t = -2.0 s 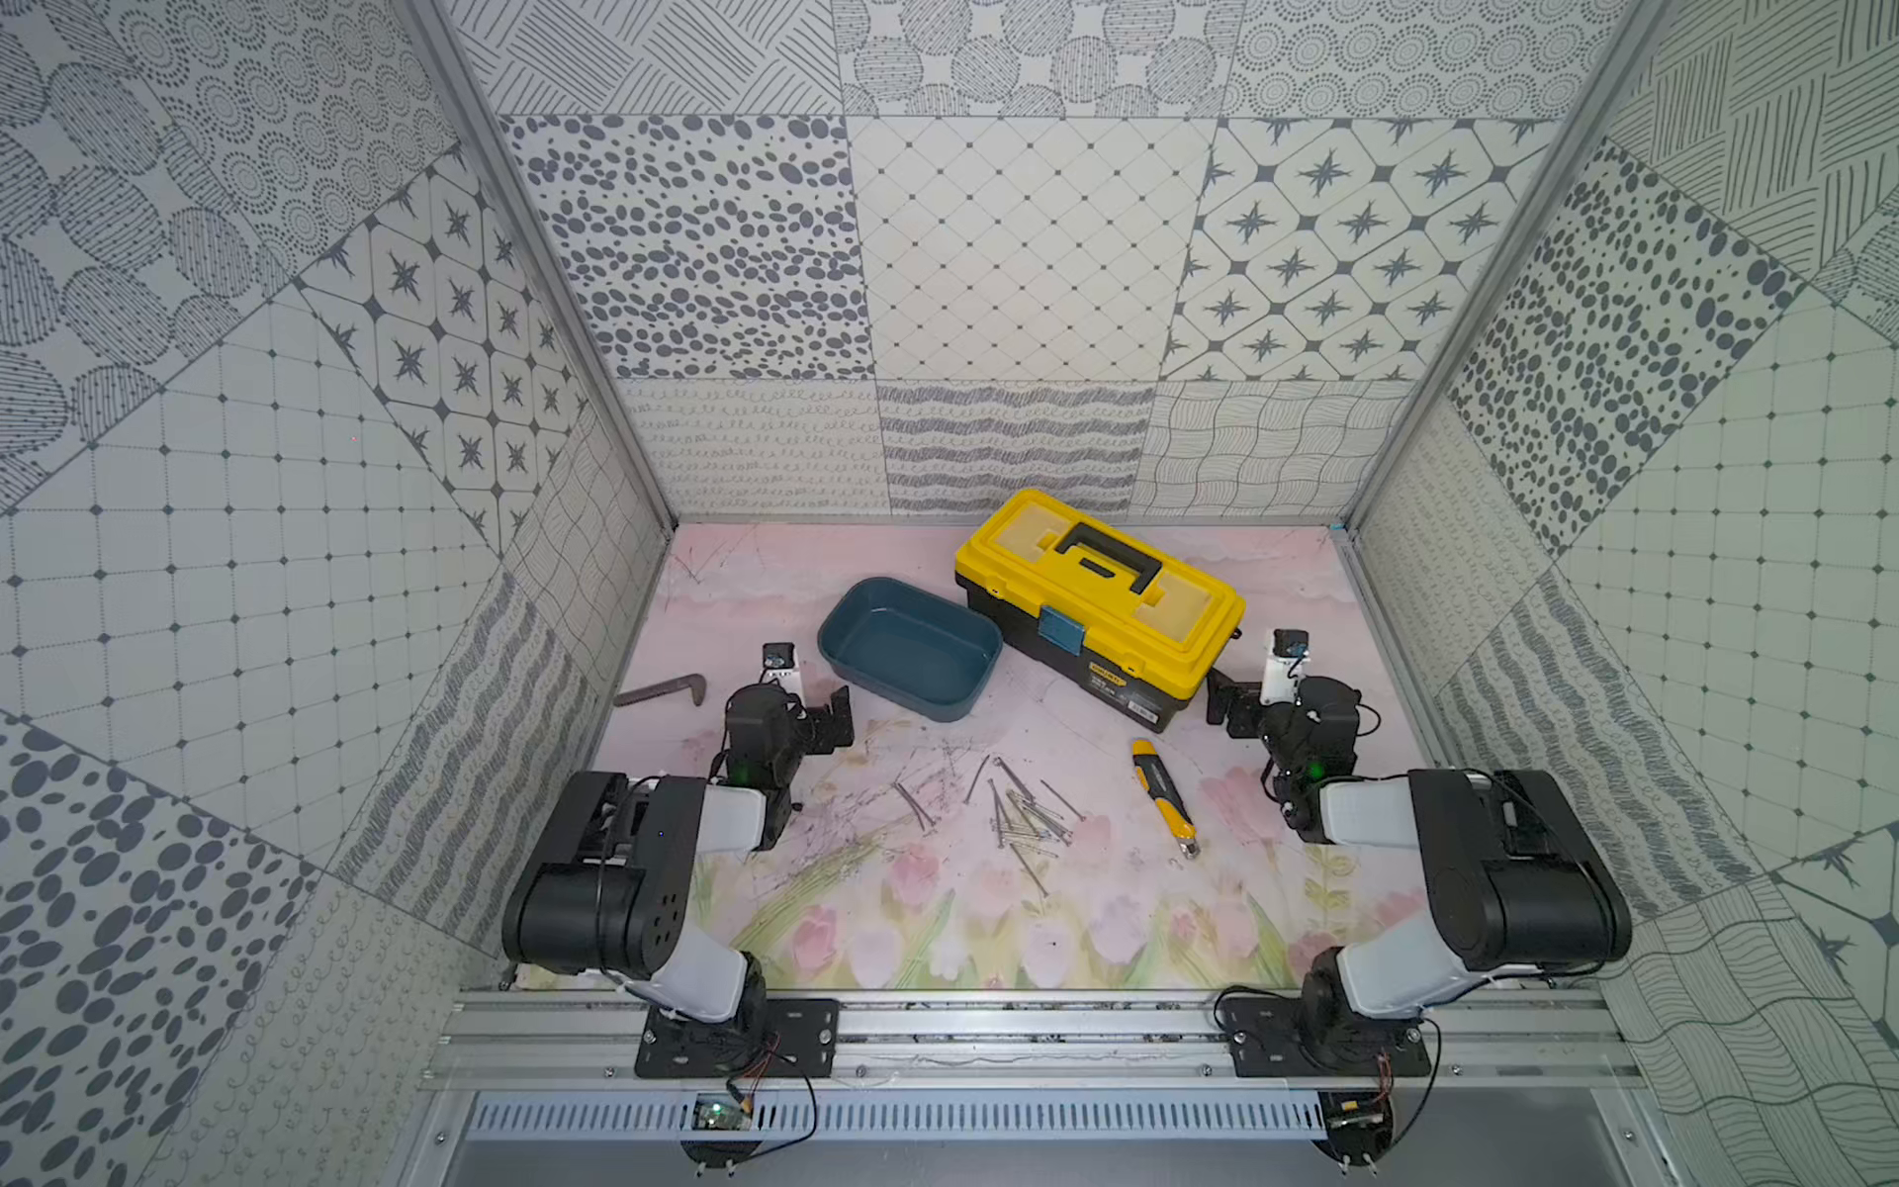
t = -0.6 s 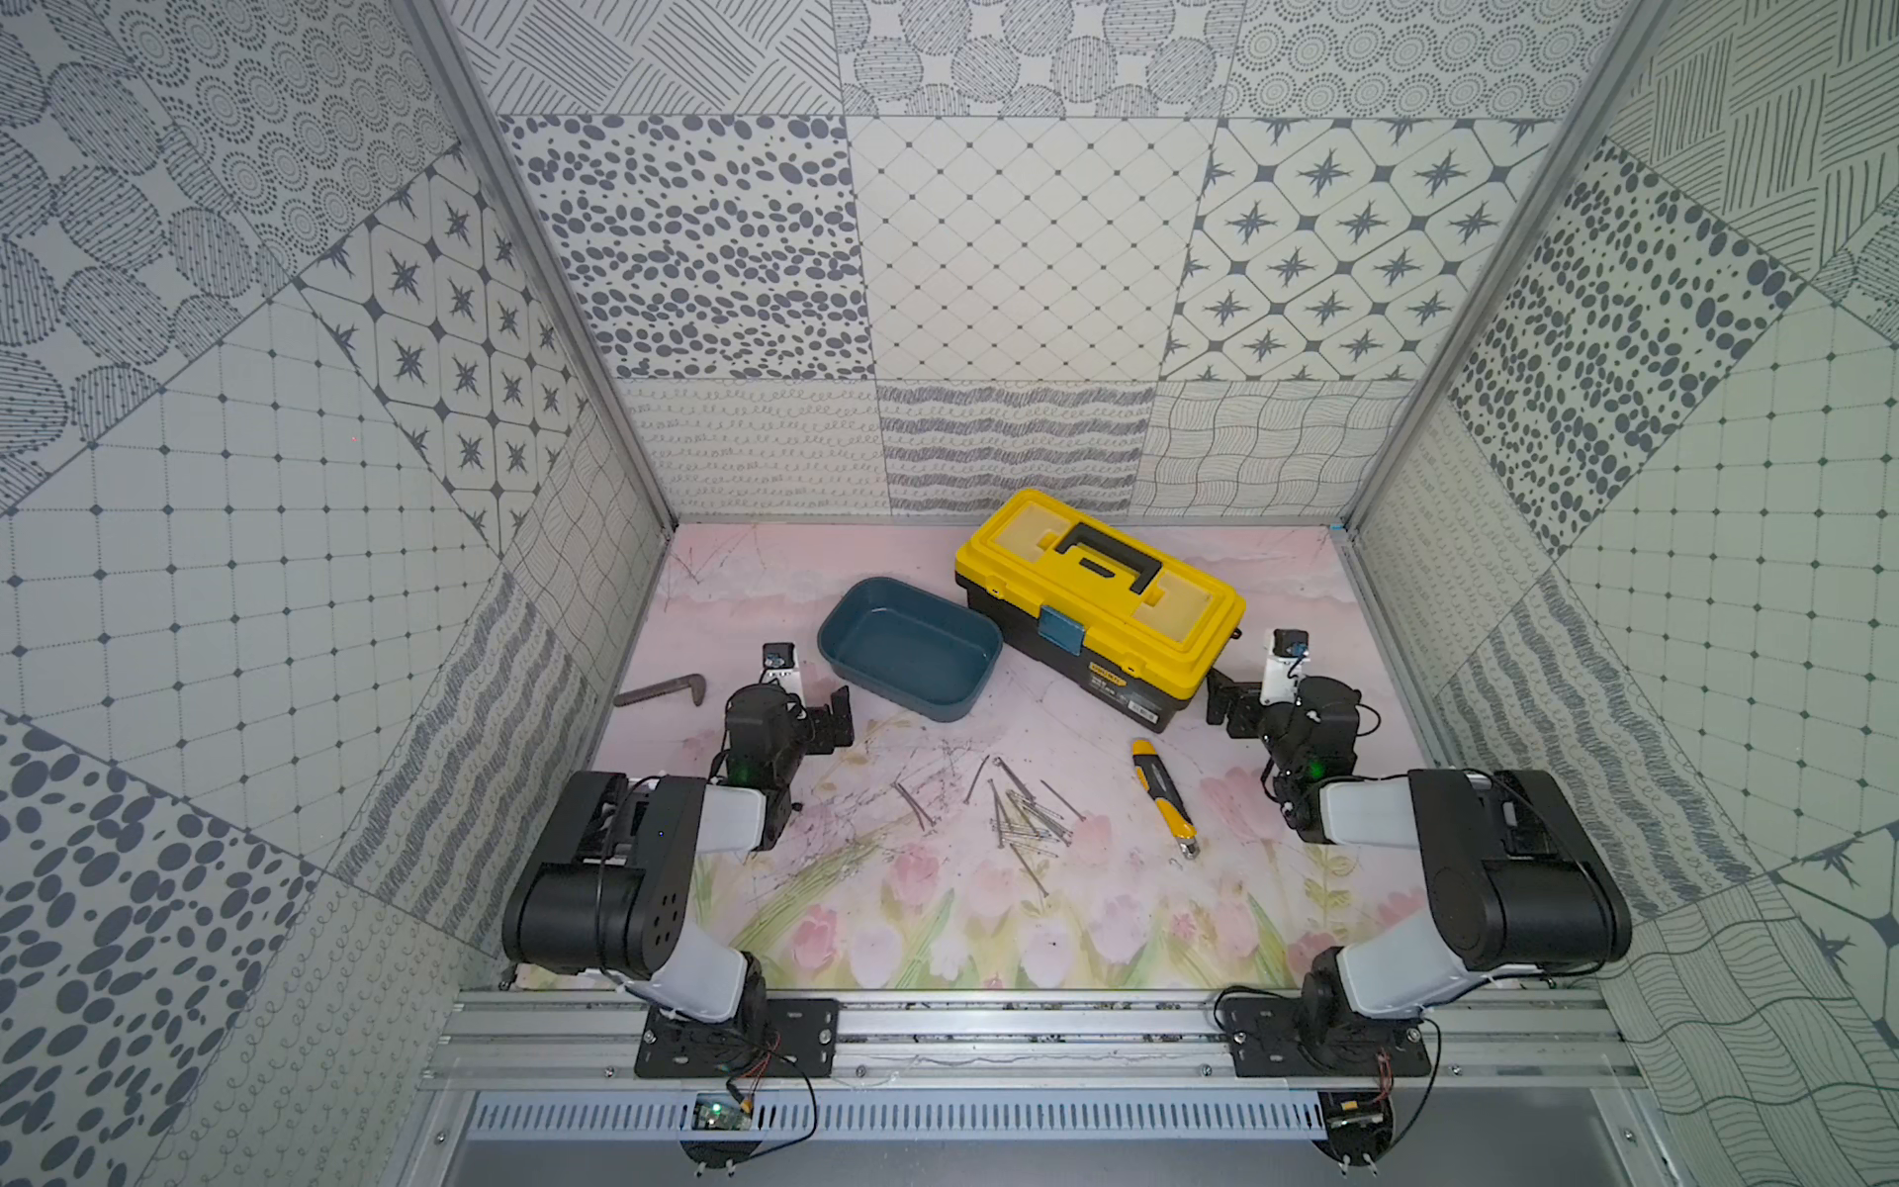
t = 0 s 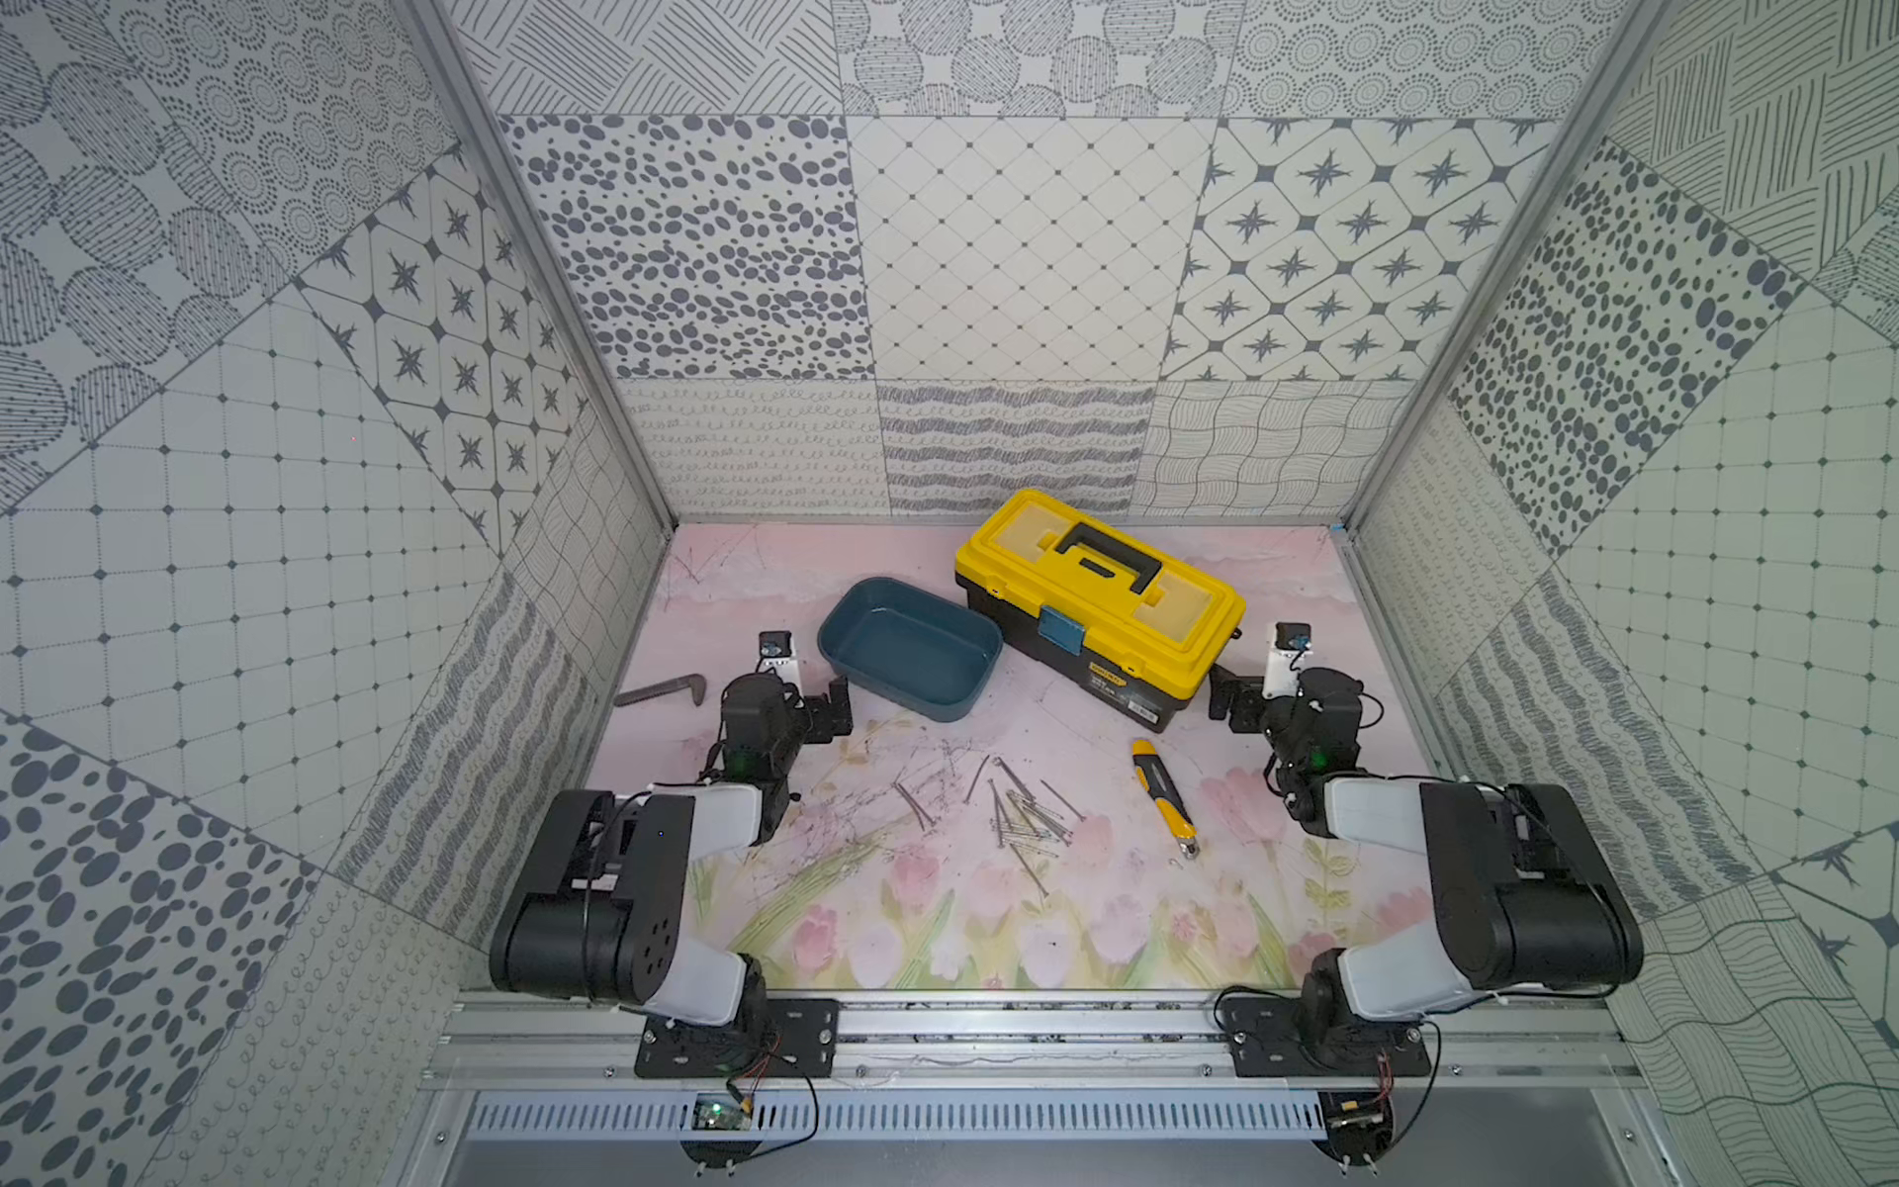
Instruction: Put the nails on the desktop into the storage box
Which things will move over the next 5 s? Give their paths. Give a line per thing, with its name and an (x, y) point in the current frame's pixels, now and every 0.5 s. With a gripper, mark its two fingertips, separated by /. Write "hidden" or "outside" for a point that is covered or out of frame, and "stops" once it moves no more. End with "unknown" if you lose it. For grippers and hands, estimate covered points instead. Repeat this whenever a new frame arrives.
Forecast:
teal plastic storage box: (911, 647) (911, 647) (911, 647) (911, 647) (911, 647) (911, 647) (905, 650) (896, 659) (902, 666) (904, 675) (903, 687)
robot's left gripper: (777, 682)/(845, 680) (735, 663)/(808, 643) (732, 672)/(806, 639) (842, 679)/(919, 677) (927, 695)/(988, 715) (965, 679)/(1013, 698) (962, 683)/(994, 695) (973, 698)/(978, 700) (990, 699)/(995, 700) (990, 701)/(995, 701) (979, 710)/(997, 710)
robot's right gripper: (1213, 667)/(1278, 668) (1270, 610)/(1344, 628) (1252, 587)/(1320, 613) (1167, 619)/(1227, 642) (1141, 637)/(1199, 665) (1138, 656)/(1193, 691) (1140, 656)/(1195, 691) (1129, 651)/(1185, 684) (1131, 652)/(1186, 682) (1134, 660)/(1188, 689) (1141, 670)/(1194, 699)

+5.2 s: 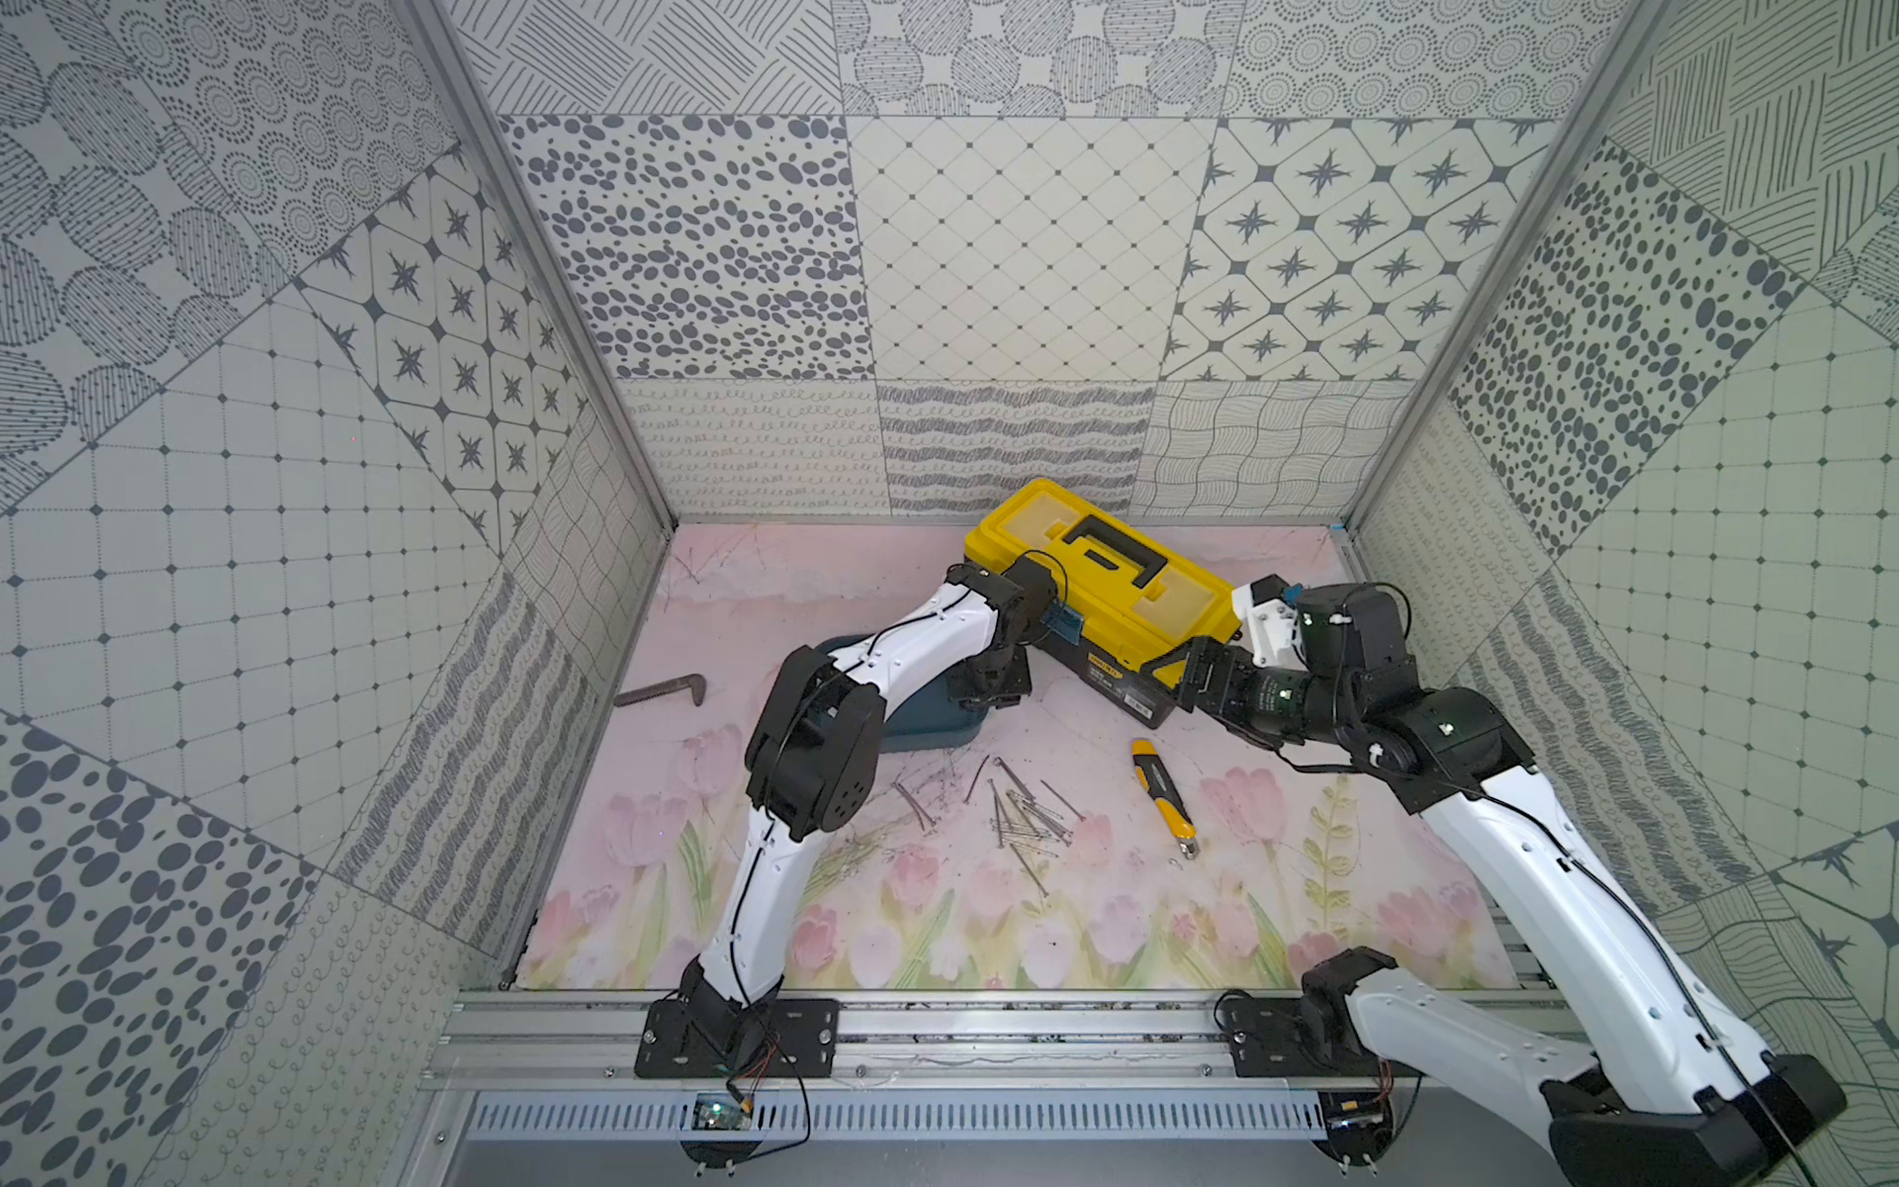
robot's left gripper: (977, 708)/(1000, 707) (1001, 701)/(1024, 697) (1018, 685)/(1052, 680) (951, 637)/(1031, 629) (829, 749)/(909, 735) (828, 855)/(903, 836) (858, 862)/(929, 847) (868, 850)/(937, 838) stops
robot's right gripper: (1141, 672)/(1195, 701) (1147, 671)/(1199, 702) (1144, 679)/(1197, 708) (1093, 666)/(1160, 669) (1024, 768)/(1090, 743) (1056, 839)/(1103, 817) (1064, 847)/(1096, 830) (1070, 818)/(1093, 806) (1067, 817)/(1087, 805) stops

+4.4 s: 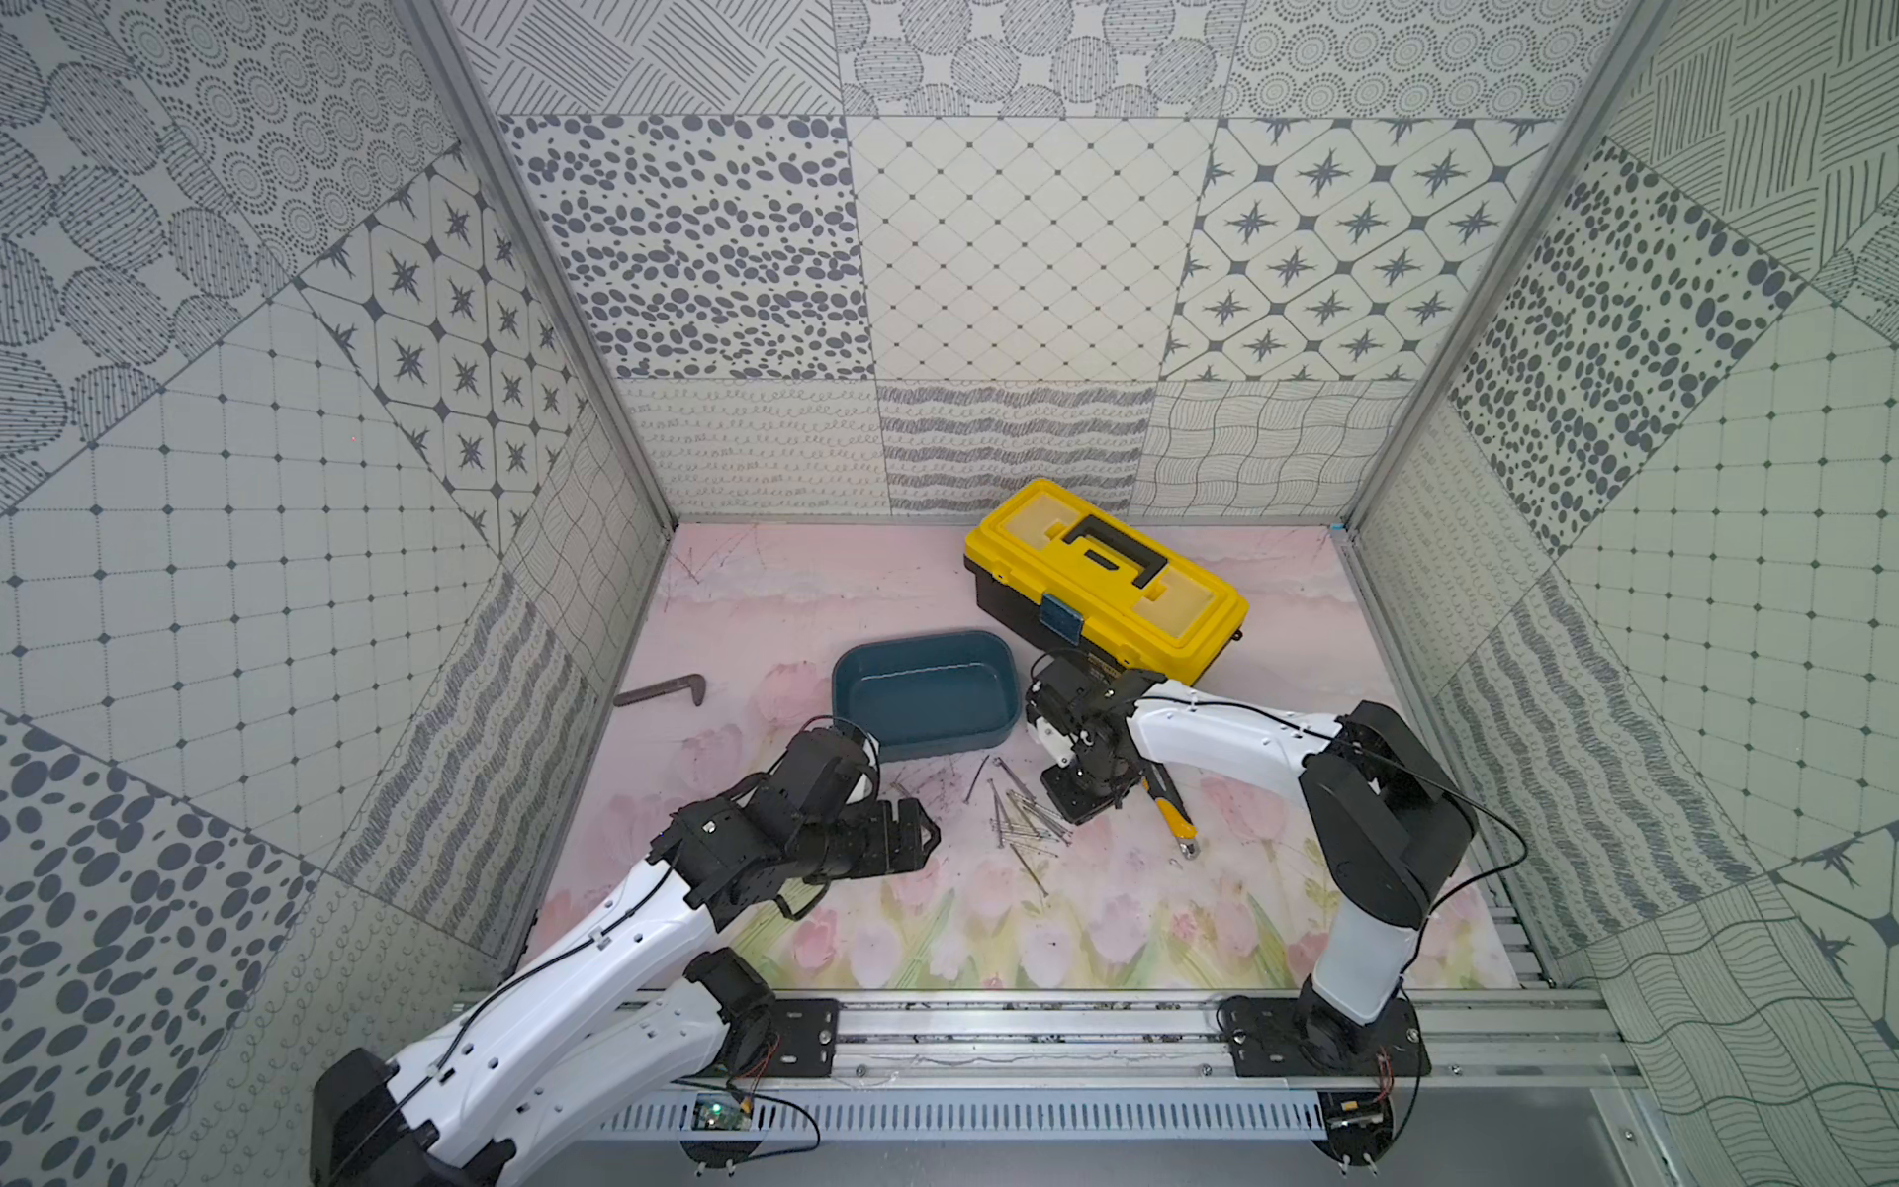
steel nail: hidden hidden hidden hidden (1042, 770) (1007, 741) (996, 738) (988, 732) (986, 727) (980, 711) (961, 683)
robot's left gripper: (867, 847)/(936, 835) (865, 845)/(935, 833) (867, 840)/(937, 827) (885, 806)/(951, 785) (927, 759)/(978, 732) (954, 733)/(995, 708) (967, 717)/(1002, 696) (981, 706)/(1003, 692) (991, 698)/(996, 695) (992, 687)/(994, 686) (961, 649)/(963, 648)
robot's right gripper: (1064, 816)/(1082, 806) (1070, 821)/(1082, 814) (1073, 816)/(1076, 815) (1069, 801)/(1072, 800) (1042, 769)/(1045, 769) (1014, 737)/(1016, 737) (1002, 740)/(1003, 740) (997, 744)/(999, 744) (996, 740)/(998, 740) (989, 728)/(1009, 728) (1005, 695)/(1033, 694)

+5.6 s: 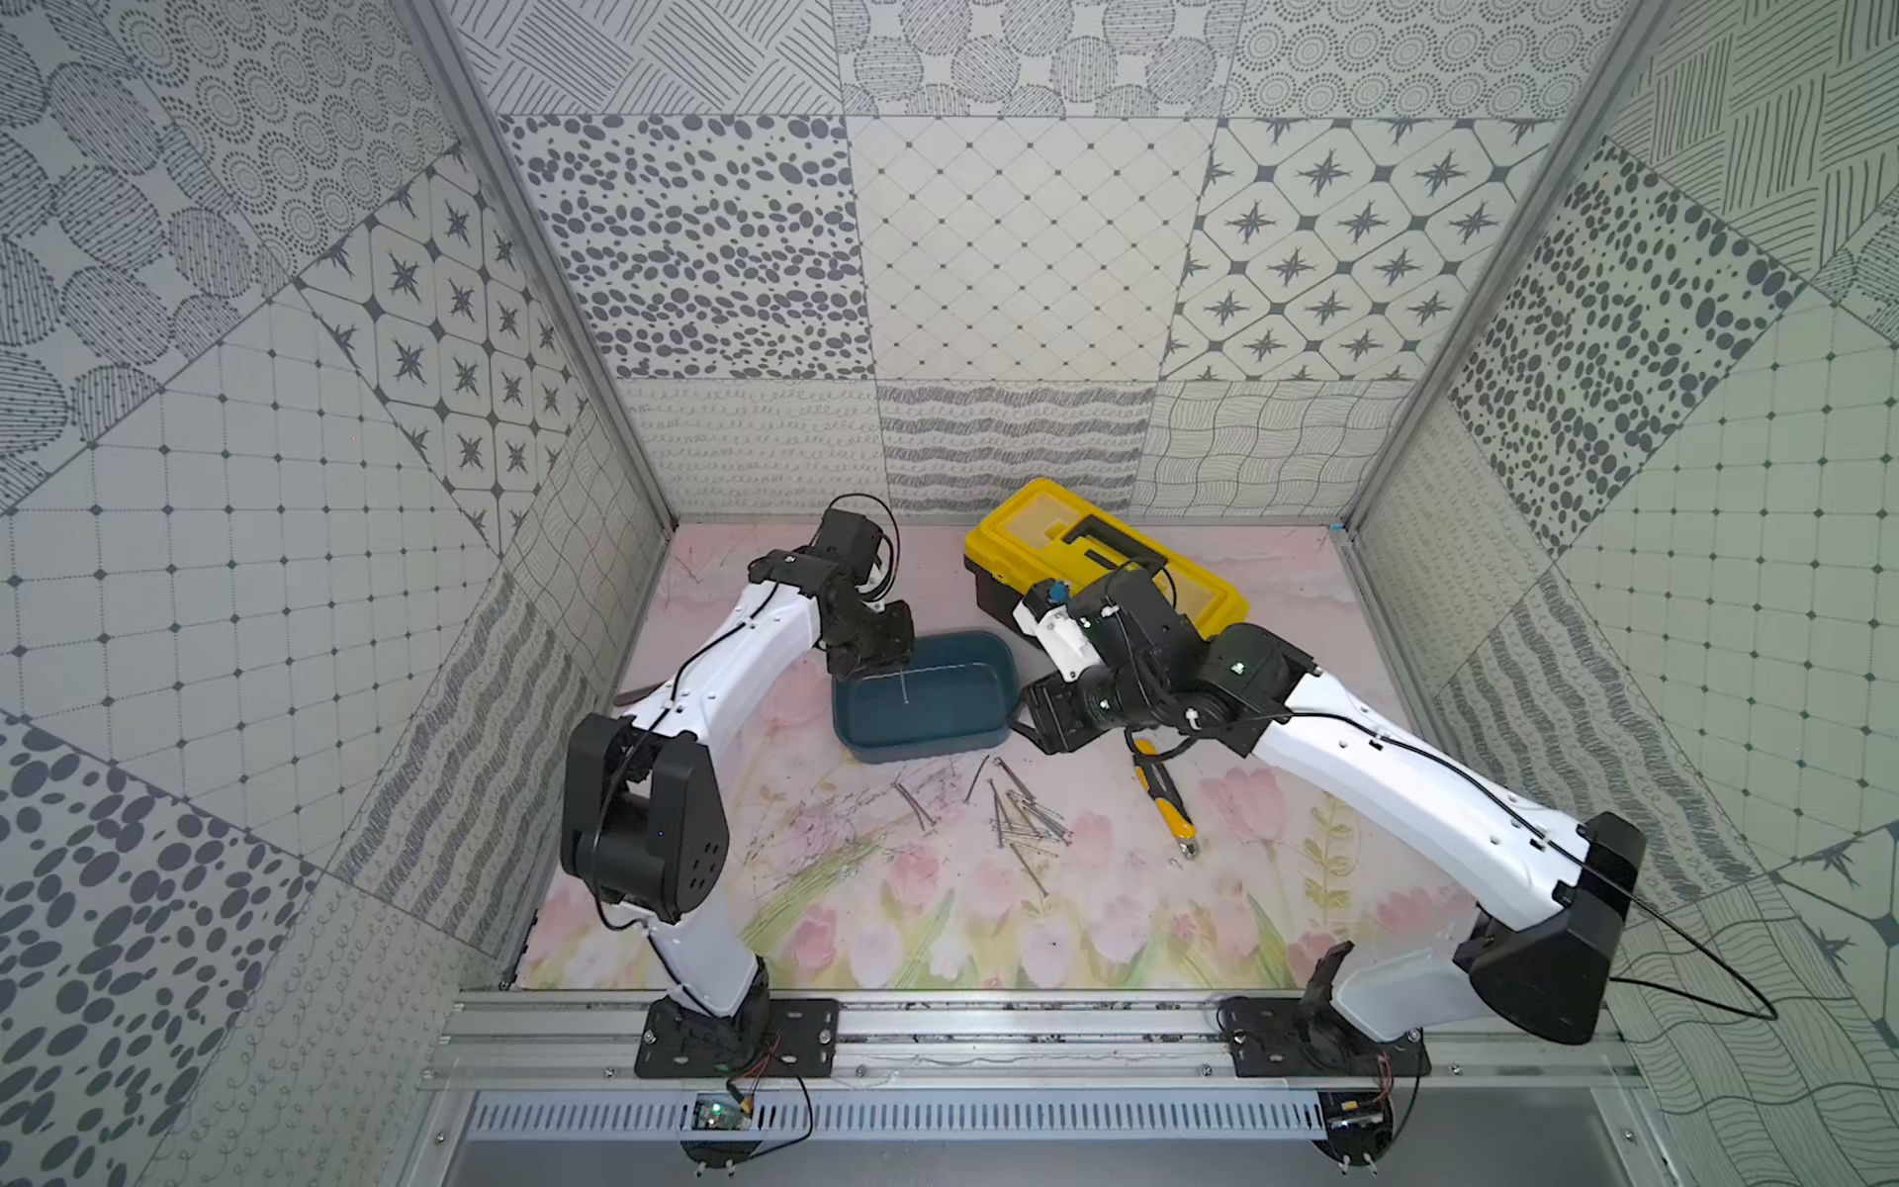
steel nail: (902, 683) (884, 703) (881, 714) stops
robot's left gripper: (905, 663)/(907, 662) (886, 687)/(889, 686) (883, 700)/(886, 700) (876, 702)/(888, 700) (871, 673)/(894, 669) (873, 706)/(910, 695) (893, 820)/(932, 813) (896, 859)/(932, 853) stops
robot's right gripper: (1009, 718)/(1045, 700) (1013, 704)/(1064, 669) (1024, 700)/(1089, 660) (1029, 699)/(1097, 667) (1027, 705)/(1094, 674) (1024, 768)/(1082, 738) (1036, 860)/(1087, 826) (1024, 893)/(1064, 864) (1029, 899)/(1055, 879) (1032, 888)/(1038, 884) (1036, 886)/(1038, 884)

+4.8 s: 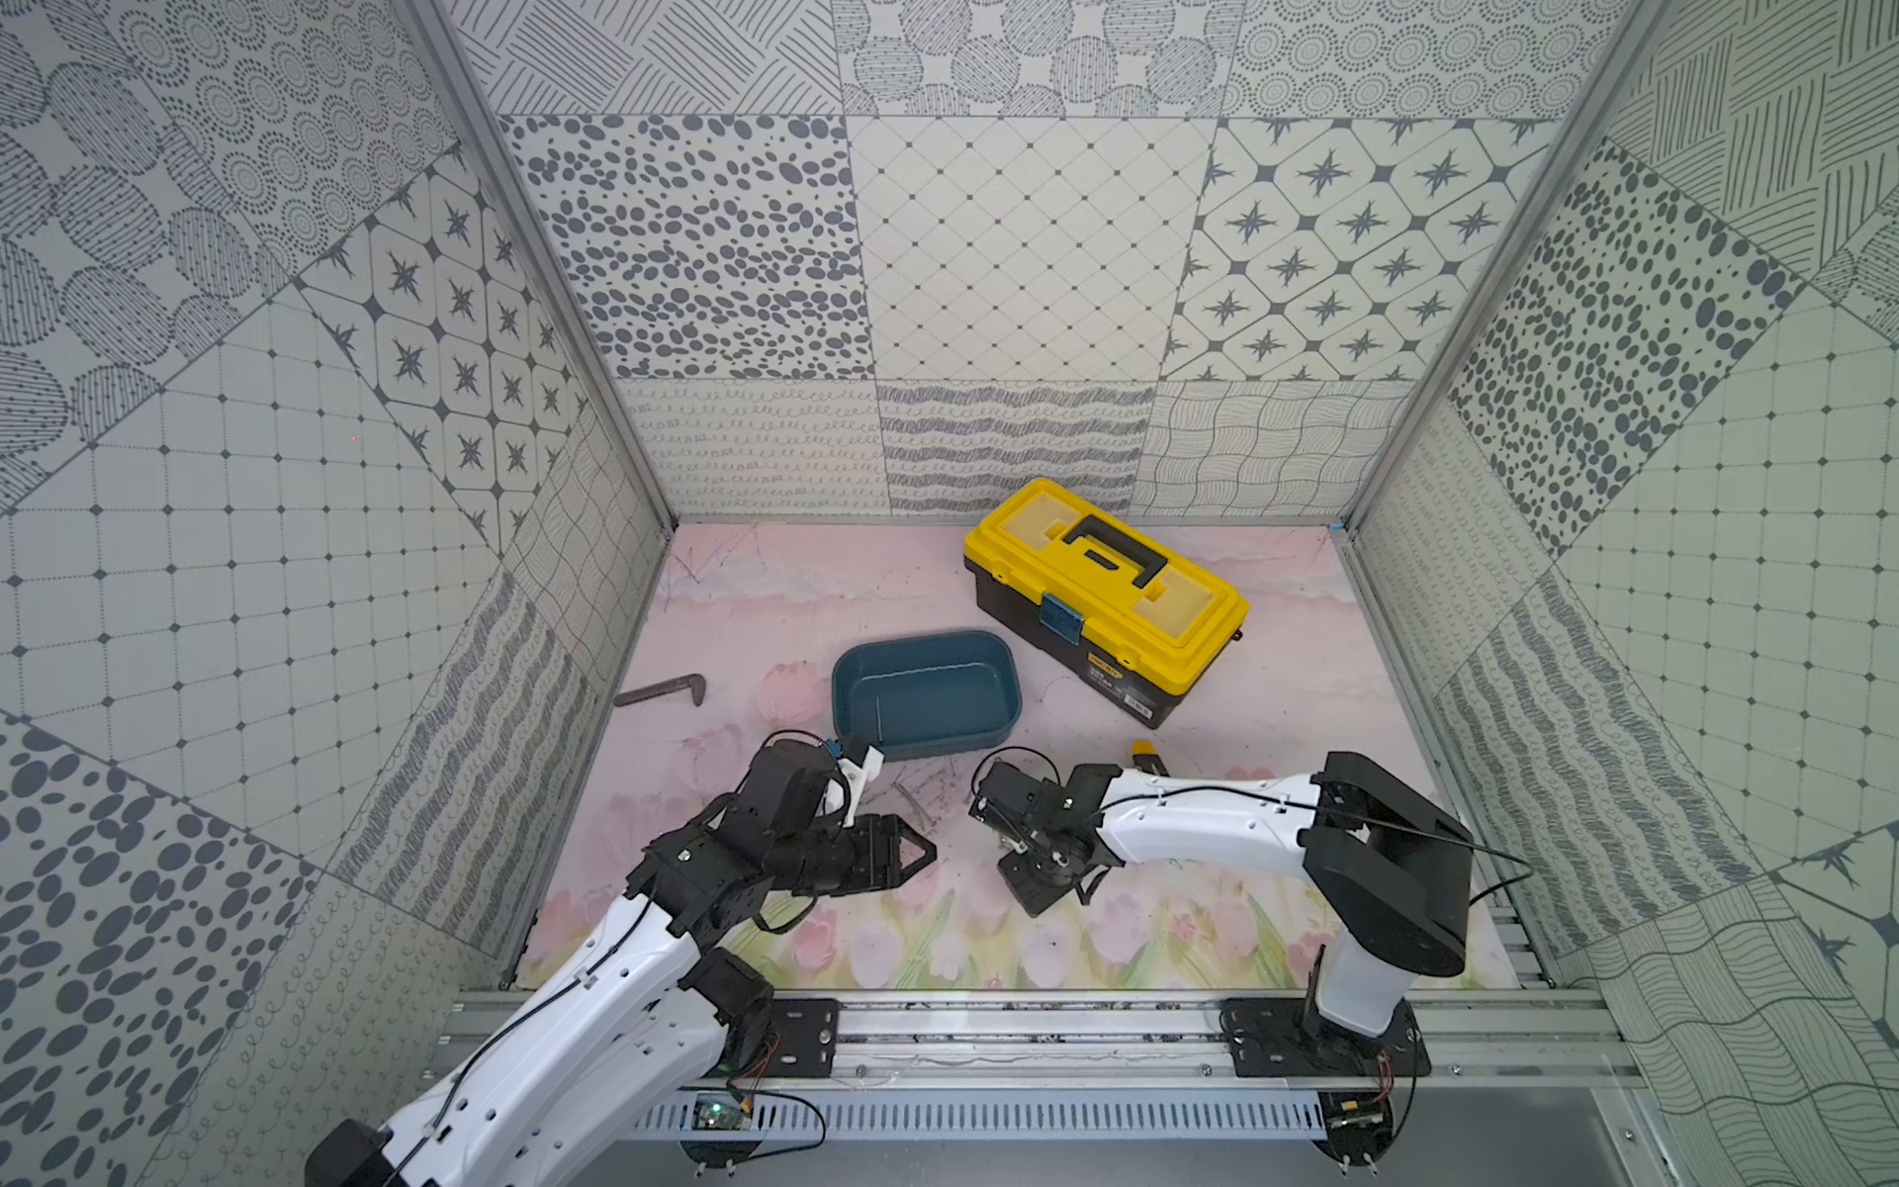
steel nail: hidden hidden (1009, 754) (993, 735) (989, 731) (983, 722) (964, 685) (925, 687) (907, 705) stops
robot's left gripper: (897, 859)/(933, 852) (910, 826)/(953, 815) (964, 738)/(1000, 722) (981, 705)/(1010, 694) (990, 701)/(1006, 695) (1002, 696)/(1004, 695) (971, 660)/(972, 659) (922, 665)/(924, 664) (911, 688)/(914, 688) (907, 707)/(910, 707) (894, 700)/(917, 696)
robot's right gripper: (1032, 886)/(1035, 885) (1037, 852)/(1039, 851) (1019, 757)/(1021, 756) (999, 734)/(1002, 734) (997, 734)/(999, 734) (995, 730)/(999, 729) (1004, 703)/(1035, 697) (1021, 719)/(1054, 706) (1041, 746)/(1075, 730) (1058, 763)/(1093, 747) (1063, 780)/(1100, 765)

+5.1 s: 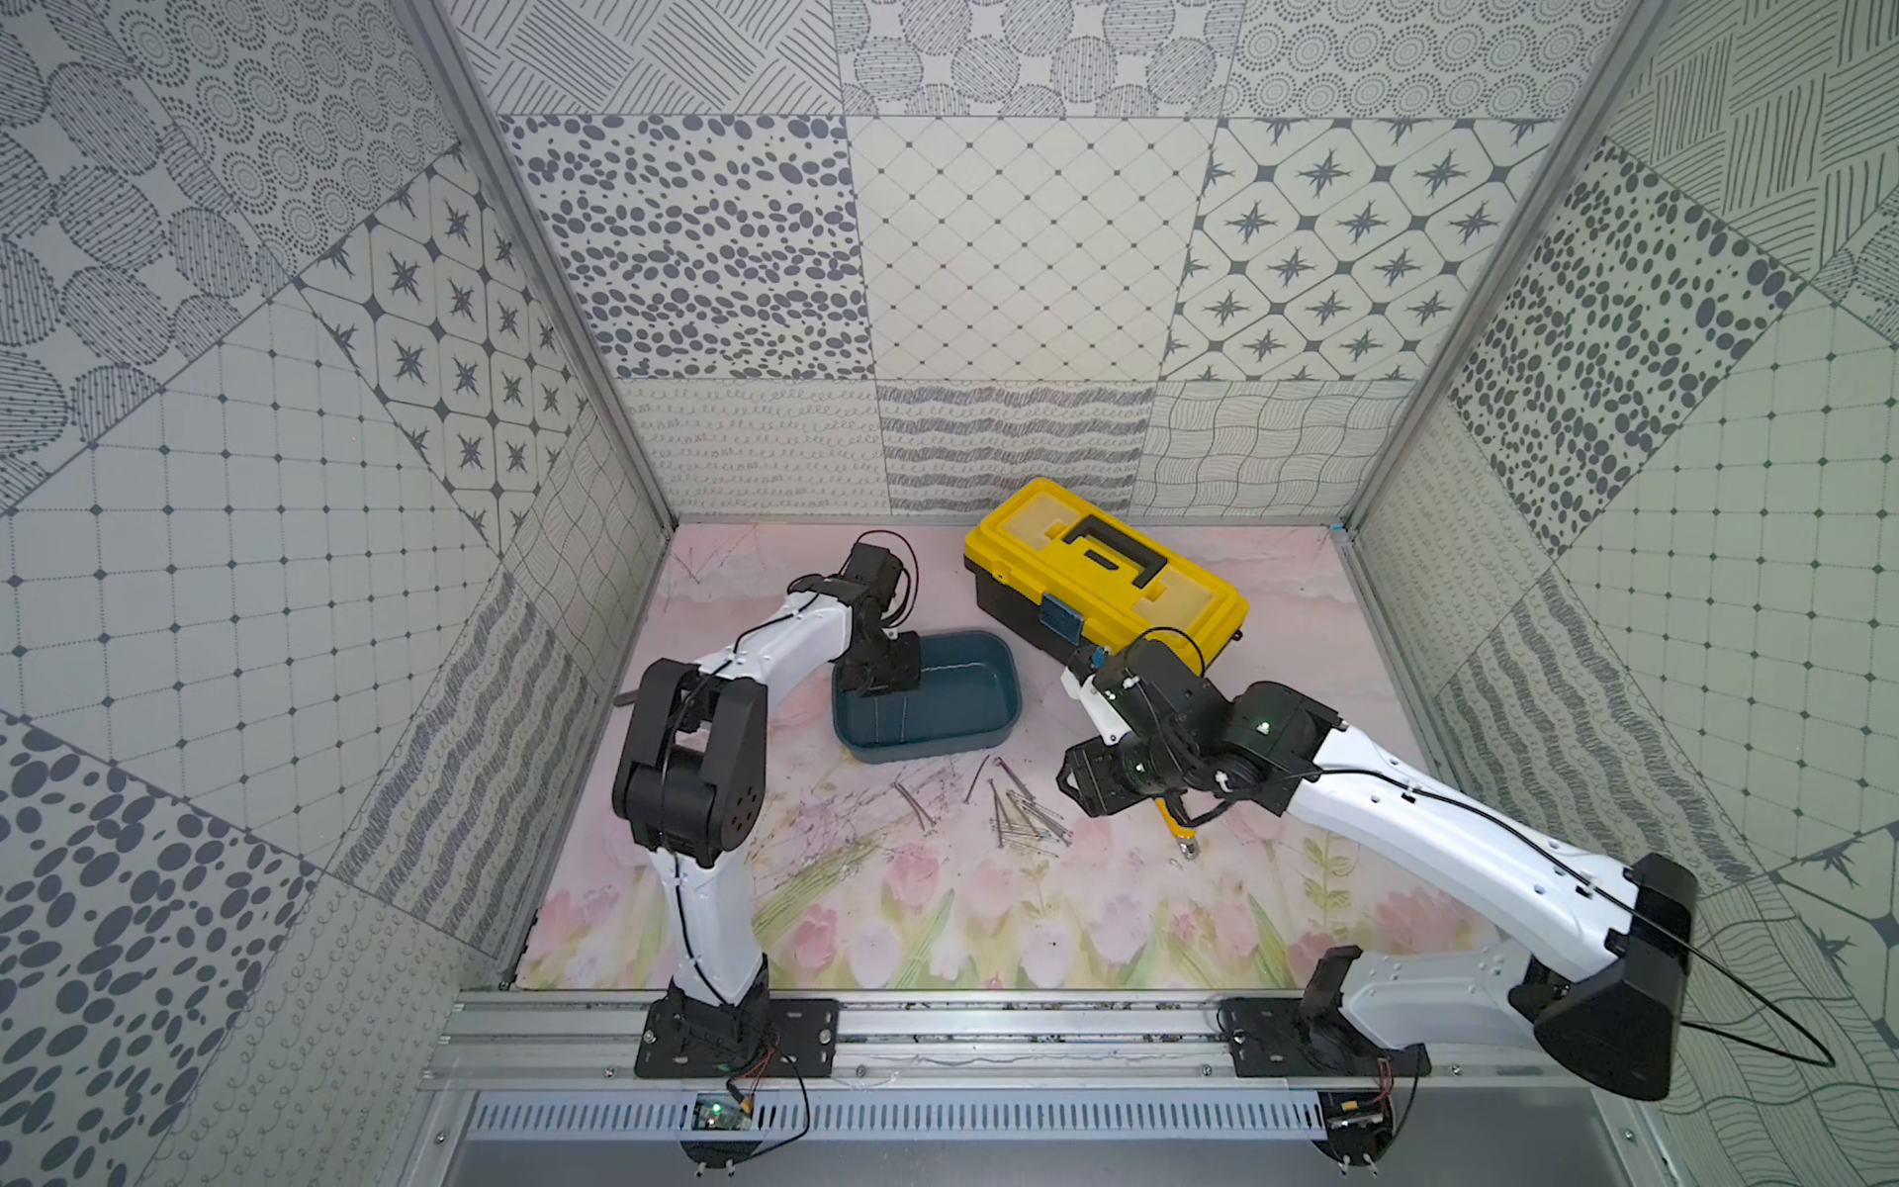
robot's left gripper: (893, 691)/(919, 687) (879, 712)/(912, 702) (868, 796)/(900, 782) (866, 820)/(898, 805) (867, 821)/(899, 805) (868, 823)/(901, 807) (869, 820)/(902, 804) (873, 817)/(906, 801) (893, 799)/(923, 778) stops
robot's right gripper: (1060, 783)/(1097, 768) (1028, 823)/(1057, 807) (1027, 841)/(1045, 829) (1032, 853)/(1048, 843) (1030, 845)/(1043, 837) (1029, 838)/(1040, 832) (1027, 823)/(1029, 822) (1034, 808)/(1036, 807) (1025, 825)/(1039, 817) (1008, 816)/(1025, 806) (1012, 809)/(1014, 807)

